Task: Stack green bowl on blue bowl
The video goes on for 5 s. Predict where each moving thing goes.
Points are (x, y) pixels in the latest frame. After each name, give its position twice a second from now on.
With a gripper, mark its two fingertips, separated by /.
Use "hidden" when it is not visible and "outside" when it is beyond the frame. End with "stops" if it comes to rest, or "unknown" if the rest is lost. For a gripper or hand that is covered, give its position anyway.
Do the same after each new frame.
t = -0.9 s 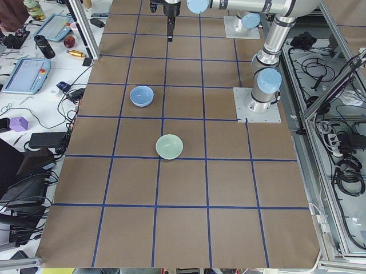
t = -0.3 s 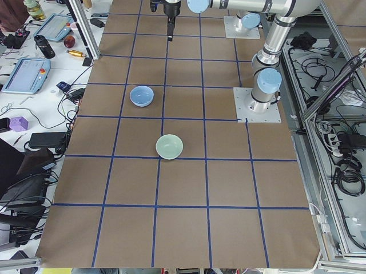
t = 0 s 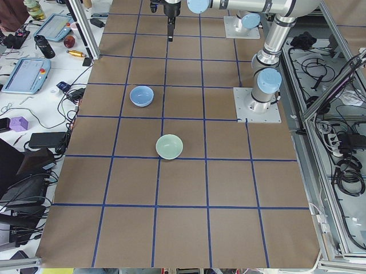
green bowl: (169, 147) (169, 147) (169, 147) (169, 147) (169, 147) (169, 147) (169, 146) (168, 142) (168, 138) (161, 121) (149, 95)
black robot gripper: (170, 41)/(170, 38) (167, 51)/(167, 47) (164, 63)/(165, 59) (167, 98)/(166, 93) (164, 132)/(164, 126) (164, 155)/(164, 148) (163, 164)/(163, 158) (162, 160)/(163, 156) (162, 157)/(162, 154) (155, 138)/(155, 136) (145, 109)/(145, 107)

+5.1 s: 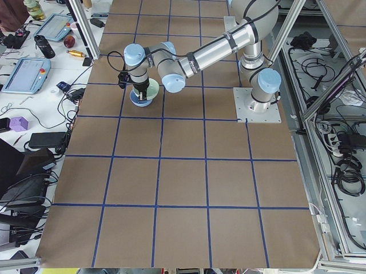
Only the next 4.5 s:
green bowl: (146, 88) (142, 89) (137, 90) (139, 91) (141, 95) stops
black robot gripper: (142, 101)/(142, 99) (138, 102)/(138, 99) (135, 102)/(135, 100) (136, 103)/(136, 101) (138, 105)/(138, 101) (145, 84)/(145, 80) (152, 63)/(151, 59) (160, 55)/(160, 52) (168, 48)/(168, 44) (173, 43)/(173, 39)

